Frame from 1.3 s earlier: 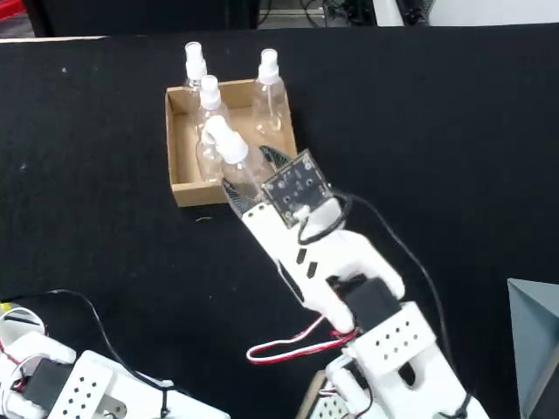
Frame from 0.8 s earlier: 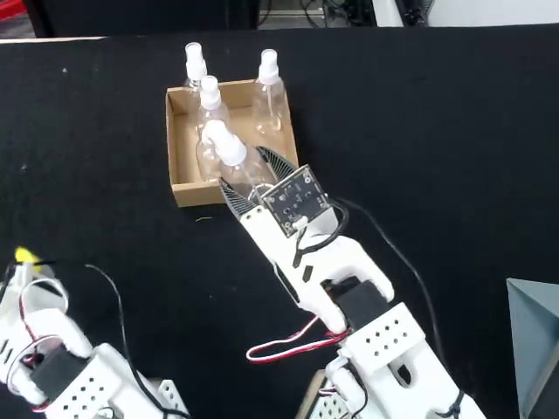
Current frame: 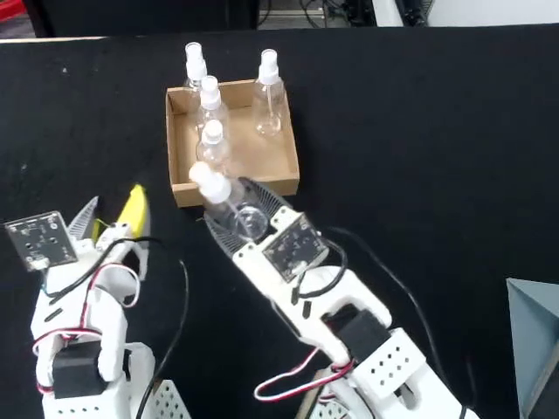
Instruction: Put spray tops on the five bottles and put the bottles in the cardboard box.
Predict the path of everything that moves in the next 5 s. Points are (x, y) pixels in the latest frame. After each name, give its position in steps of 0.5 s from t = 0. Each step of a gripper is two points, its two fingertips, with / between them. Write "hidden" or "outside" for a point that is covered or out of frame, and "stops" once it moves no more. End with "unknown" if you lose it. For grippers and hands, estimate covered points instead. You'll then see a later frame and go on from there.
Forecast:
clear spray bottle with white top: (230, 203) (223, 212) (217, 222) (217, 225) (238, 200) (259, 174) (264, 145) (266, 122) (269, 127) (269, 134) (272, 134)
left gripper: (98, 196)/(138, 184) (118, 195)/(159, 187) (138, 194)/(180, 190) (149, 194)/(191, 193) (123, 198)/(163, 191) (97, 202)/(136, 189) (85, 204)/(123, 189) (78, 205)/(116, 189) stops
right gripper: (204, 214)/(239, 177) (200, 227)/(231, 187) (196, 239)/(223, 197) (197, 243)/(222, 200) (216, 212)/(247, 175) (235, 181)/(272, 150) (242, 152)/(279, 130) (246, 131)/(282, 118) (250, 137)/(286, 125) (250, 143)/(285, 131) (254, 140)/(288, 130)

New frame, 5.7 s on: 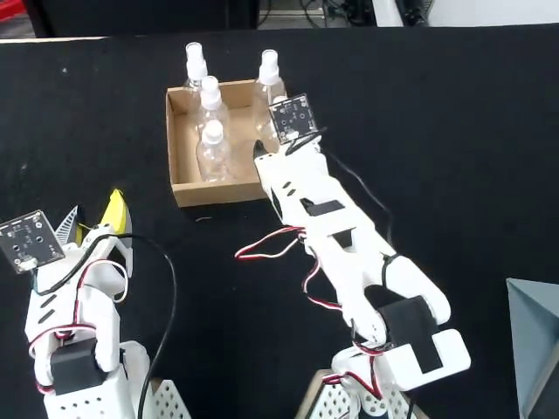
left gripper: (78, 205)/(116, 189) (78, 205)/(116, 189) (78, 205)/(116, 189) (78, 205)/(116, 189) (94, 208)/(132, 194) (119, 207)/(157, 199) (129, 209)/(167, 203) (135, 214)/(173, 208) (135, 223)/(172, 217) (135, 231)/(171, 225) (137, 242)/(171, 235)
right gripper: (259, 140)/(291, 131) (262, 146)/(292, 136) (265, 152)/(294, 140) (268, 156)/(298, 145) (274, 157)/(300, 148) (279, 154)/(303, 148) (284, 155)/(301, 149) (299, 159)/(312, 153) (331, 164)/(344, 162) (362, 170)/(376, 170) (380, 189)/(393, 190)

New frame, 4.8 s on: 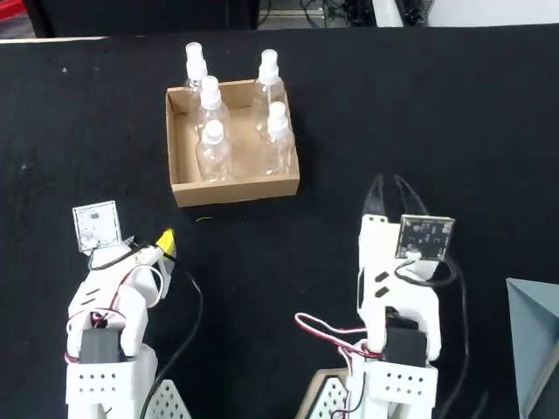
left gripper: (135, 237)/(170, 230) (141, 249)/(172, 244) (146, 262)/(173, 258) (143, 270)/(169, 265) (139, 277)/(163, 270) (135, 283)/(158, 275) stops
right gripper: (381, 174)/(395, 175) (378, 213)/(391, 213) (376, 252)/(387, 252) (376, 261)/(386, 261) stops

